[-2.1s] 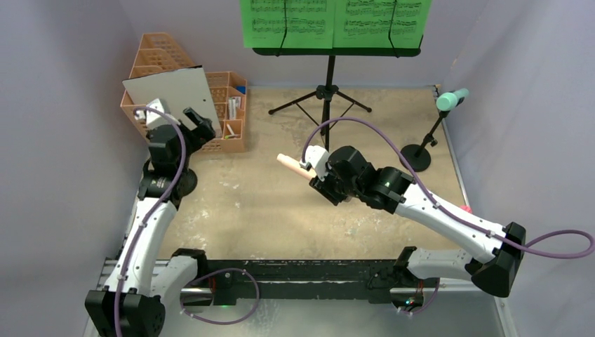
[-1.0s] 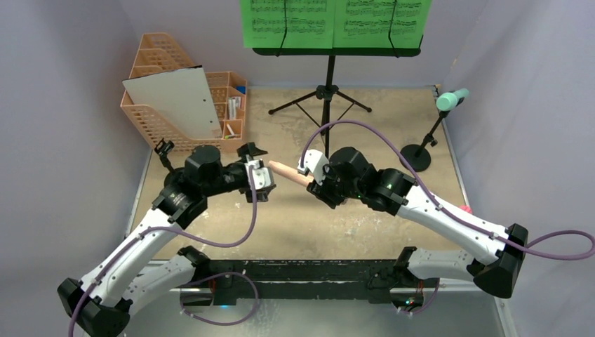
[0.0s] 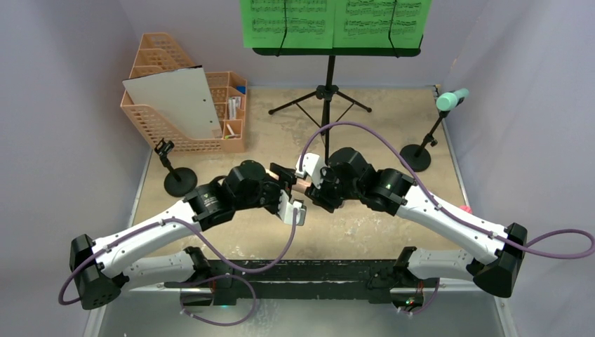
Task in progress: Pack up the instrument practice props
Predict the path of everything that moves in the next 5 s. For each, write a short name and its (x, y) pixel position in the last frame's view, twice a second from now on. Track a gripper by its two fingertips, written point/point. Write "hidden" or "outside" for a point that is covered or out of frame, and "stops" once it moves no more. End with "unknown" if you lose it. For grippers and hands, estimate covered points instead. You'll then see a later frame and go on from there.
peach toy microphone: (294, 183) (295, 187) (295, 189) (296, 188) (294, 172) (258, 161) (230, 167) (209, 177) (205, 180) (202, 180) (199, 180)
robot's left gripper: (296, 172)/(292, 195) (299, 182)/(296, 196) (303, 184)/(300, 197) (301, 183)/(299, 193) (283, 173)/(286, 184) (244, 172)/(254, 177) (219, 174)/(229, 176) (203, 180)/(213, 181) (200, 183)/(210, 184) (193, 181)/(211, 182) (189, 170)/(210, 170)
robot's right gripper: (313, 201)/(318, 188) (313, 202)/(317, 189) (312, 203)/(317, 190) (312, 201)/(316, 189) (324, 183)/(344, 160) (349, 167)/(379, 152) (357, 164)/(389, 152) stops

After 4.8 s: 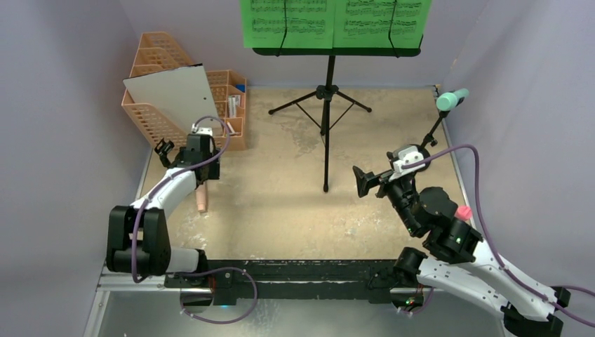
robot's left gripper: (189, 173)/(210, 173) (193, 161)/(217, 161) (212, 152)/(239, 159) (219, 153)/(246, 163) (219, 155)/(247, 166) (221, 156)/(250, 168) (223, 157)/(251, 169) (224, 158)/(252, 171) stops
robot's right gripper: (353, 165)/(384, 152) (353, 164)/(385, 152) (352, 159)/(385, 156) (349, 155)/(380, 155) (356, 151)/(385, 154) (376, 142)/(405, 148) (386, 143)/(415, 150) (391, 137)/(421, 144) (393, 134)/(422, 139) (395, 137)/(426, 144) (416, 137)/(444, 150)

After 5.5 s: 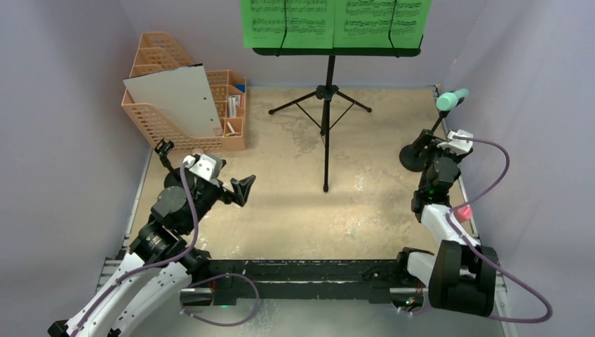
mint green toy microphone: (452, 100) (452, 100) (453, 100) (451, 102) (436, 106) (414, 115) (382, 125) (344, 131) (296, 133) (280, 133) (275, 135)
black round-base microphone stand: (424, 142) (424, 142) (424, 143) (421, 144) (409, 145) (389, 152) (359, 162) (325, 167) (289, 170) (276, 169) (275, 172)
robot's right gripper: (425, 129)/(450, 139) (427, 118)/(448, 125) (430, 120)/(443, 124) (433, 123)/(436, 123) (427, 124)/(429, 125) (392, 131)/(395, 130) (357, 146)/(359, 144) (316, 153)/(318, 151) (280, 155)/(281, 152) (267, 157)/(267, 154) (266, 162)/(266, 160)

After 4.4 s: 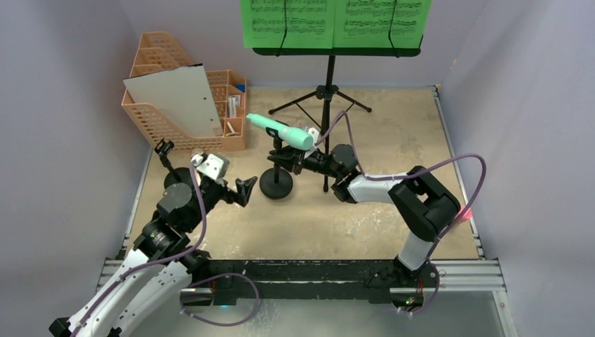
mint green toy microphone: (281, 132) (276, 135) (271, 137) (271, 137) (271, 137) (271, 137) (271, 137) (271, 137) (273, 138) (279, 147) (287, 151)
black round-base microphone stand: (276, 168) (275, 171) (274, 174) (274, 174) (274, 174) (274, 174) (274, 174) (274, 174) (275, 174) (279, 176) (282, 183)
robot's left gripper: (229, 161)/(256, 177) (230, 161)/(257, 177) (231, 161)/(258, 177) (233, 161)/(260, 176) (243, 160)/(268, 175) (251, 153)/(275, 163) (262, 157)/(283, 166) (274, 157)/(282, 163) (278, 155)/(281, 159) (284, 161)/(287, 164) (290, 167)/(292, 171)
robot's right gripper: (267, 155)/(268, 153) (266, 162)/(266, 159) (264, 161)/(266, 151) (277, 170)/(284, 148) (299, 183)/(311, 158) (294, 193)/(305, 171) (288, 192)/(297, 170) (286, 197)/(294, 175) (287, 200)/(292, 178) (289, 199)/(294, 178) (297, 191)/(300, 176)

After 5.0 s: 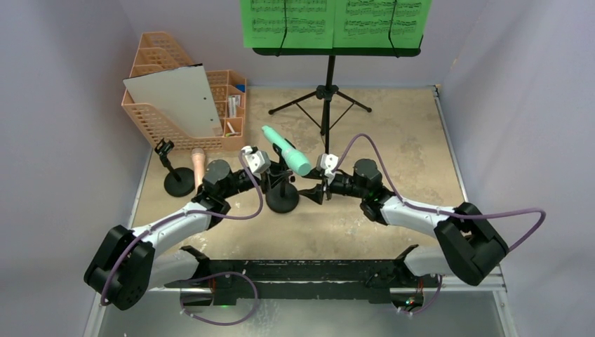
robot's right gripper: (296, 191)/(300, 177) (295, 190)/(296, 182) (294, 190)/(295, 186) (291, 188)/(291, 184) (289, 186)/(290, 183) (288, 185)/(290, 183) (291, 185)/(292, 183) (287, 205)/(299, 187) (295, 195)/(311, 180) (296, 190)/(305, 185) (292, 198)/(297, 200)

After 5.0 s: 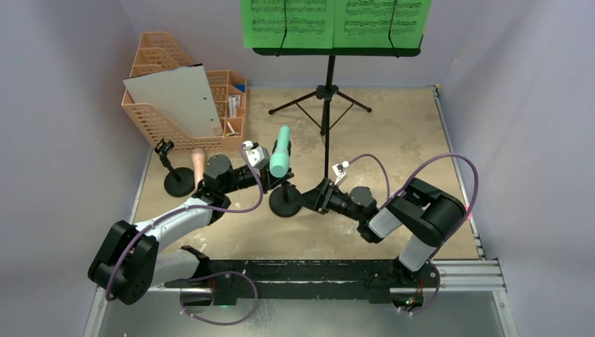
robot's right gripper: (292, 198)/(297, 200) (290, 188)/(293, 189) (287, 187)/(289, 188) (288, 188)/(288, 188) (283, 185)/(284, 183) (289, 185)/(295, 177) (288, 196)/(302, 177) (289, 196)/(300, 174) (286, 181)/(290, 171) (287, 181)/(290, 174) (291, 186)/(293, 181)

